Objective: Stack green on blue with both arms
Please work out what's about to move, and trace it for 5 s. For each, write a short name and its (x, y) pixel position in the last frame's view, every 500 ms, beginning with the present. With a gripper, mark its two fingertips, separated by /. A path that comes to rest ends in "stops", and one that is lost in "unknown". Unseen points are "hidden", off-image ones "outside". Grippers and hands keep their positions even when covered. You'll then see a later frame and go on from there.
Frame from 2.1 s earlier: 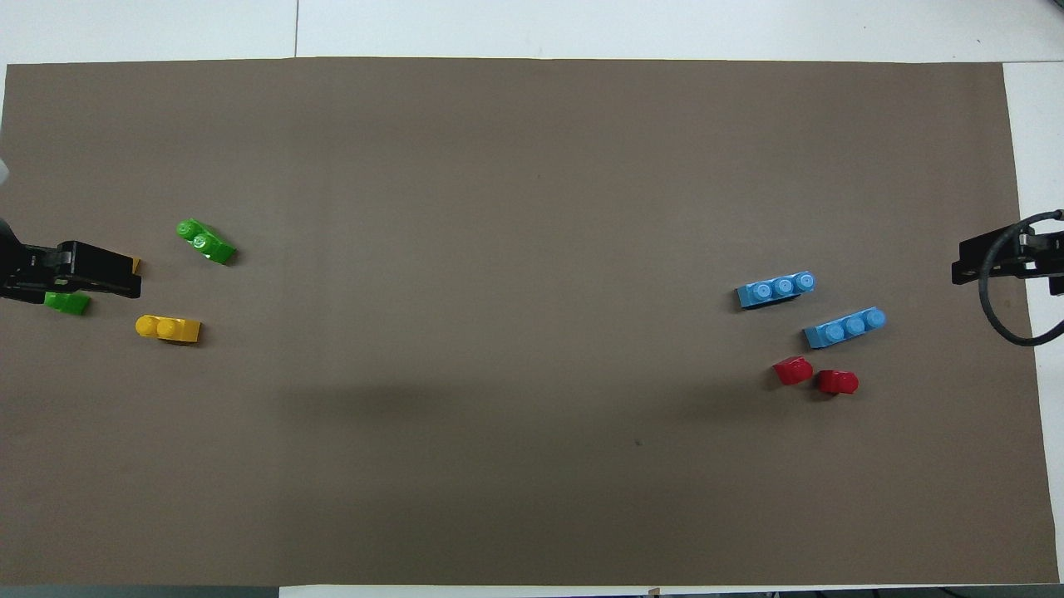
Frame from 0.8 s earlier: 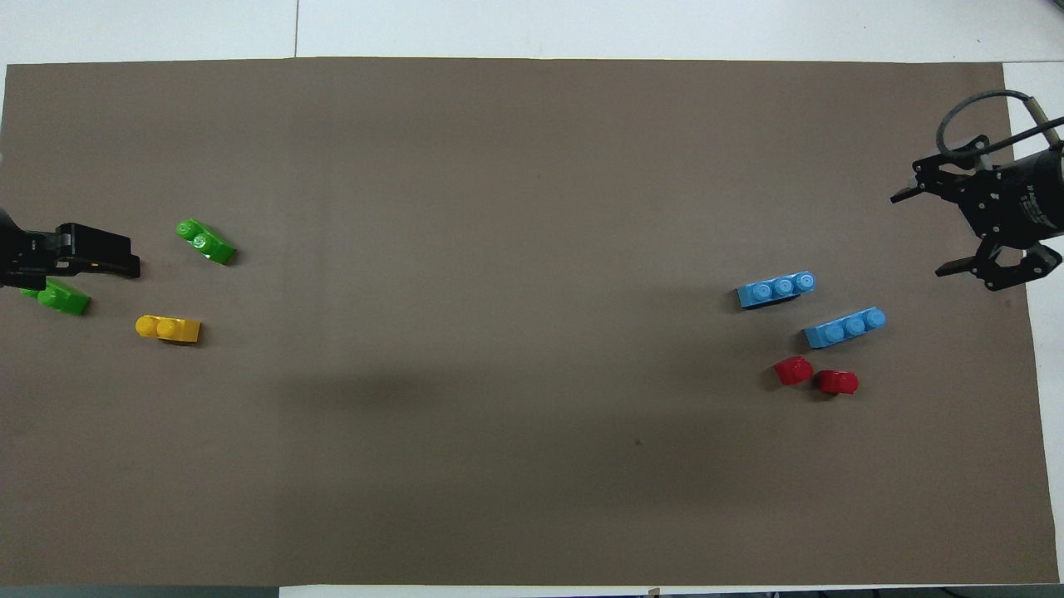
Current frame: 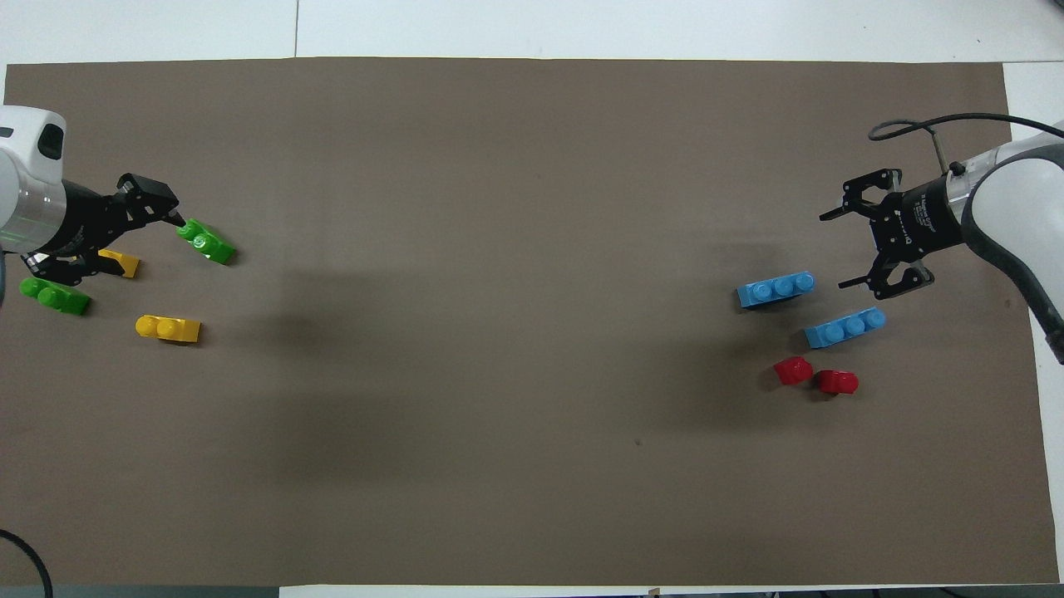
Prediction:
green toy brick: (206, 243) (206, 243) (206, 243) (206, 243) (206, 243) (207, 241) (209, 237) (242, 241) (348, 265) (422, 291) (444, 297)
long blue toy brick: (776, 289) (776, 289) (776, 289) (776, 289) (778, 283) (769, 252) (652, 246) (490, 282) (471, 299) stops
robot's left gripper: (173, 218)/(117, 263) (184, 197)/(148, 251) (205, 197)/(172, 248) (212, 201)/(181, 250) (206, 204)/(174, 252) (202, 220)/(190, 237) (200, 213)/(187, 231) (234, 219)/(224, 241) (335, 249)/(329, 273) (408, 278)/(405, 302) (430, 281)/(429, 304)
robot's right gripper: (842, 281)/(824, 220) (826, 304)/(806, 245) (820, 307)/(804, 250) (811, 317)/(796, 261) (803, 304)/(795, 270) (805, 246)/(801, 223) (628, 238)/(626, 214) (503, 301)/(503, 278) (495, 311)/(496, 289) stops

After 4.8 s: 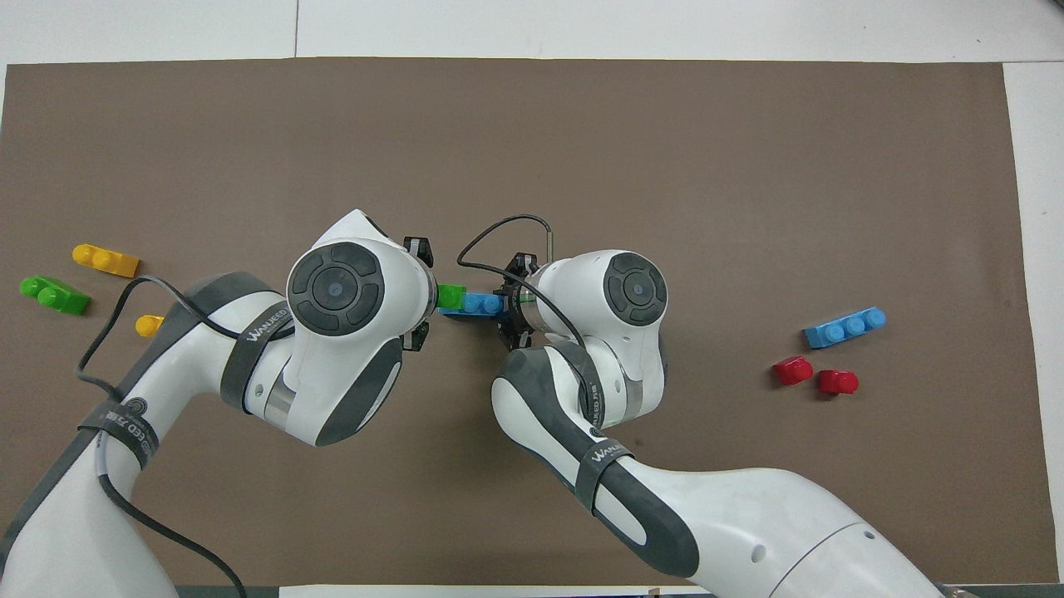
robot's left gripper: (426, 280)/(424, 303) (439, 284)/(438, 307) (443, 287)/(442, 309) (438, 269)/(435, 316) (364, 224)/(354, 290) (273, 197)/(245, 261) (188, 207)/(123, 248) (151, 244)/(65, 260) (129, 272)/(36, 282) (125, 294)/(30, 304) (120, 287)/(24, 296)
robot's right gripper: (497, 315)/(499, 294) (498, 315)/(499, 294) (497, 315)/(499, 294) (497, 315)/(499, 293) (531, 306)/(535, 259) (683, 280)/(656, 222) (889, 279)/(823, 251) (1001, 295)/(915, 286) (999, 291)/(912, 283) (997, 290)/(910, 281) (992, 281)/(906, 270)

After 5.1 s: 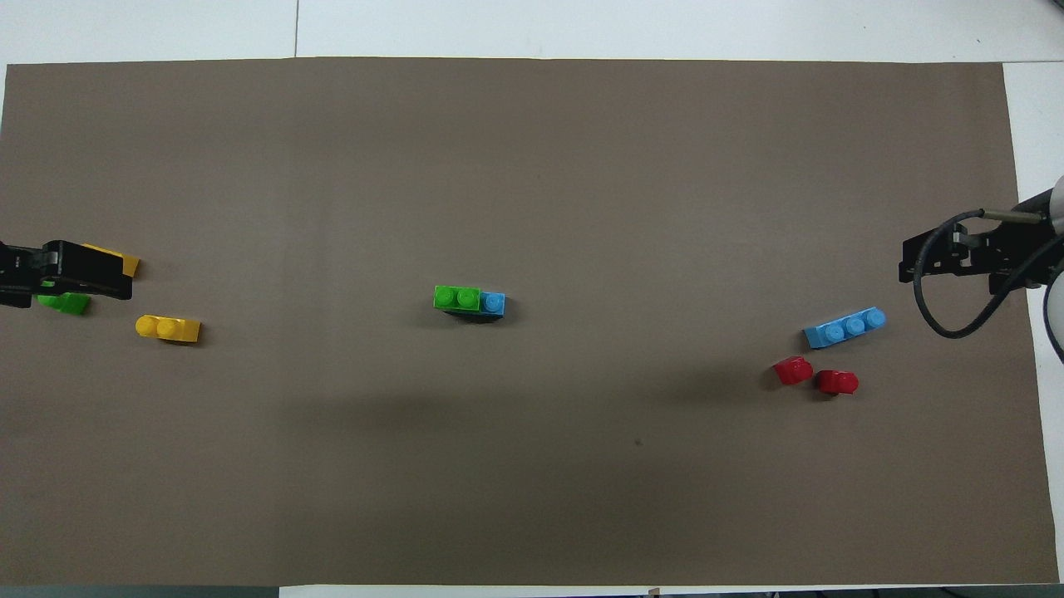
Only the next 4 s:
robot's left gripper: (121, 287)/(26, 296) (134, 287)/(43, 293) (108, 279)/(12, 286) (101, 281)/(3, 288) (99, 281)/(1, 287) (97, 282)/outside (95, 281)/outside (83, 277)/outside (79, 278)/outside

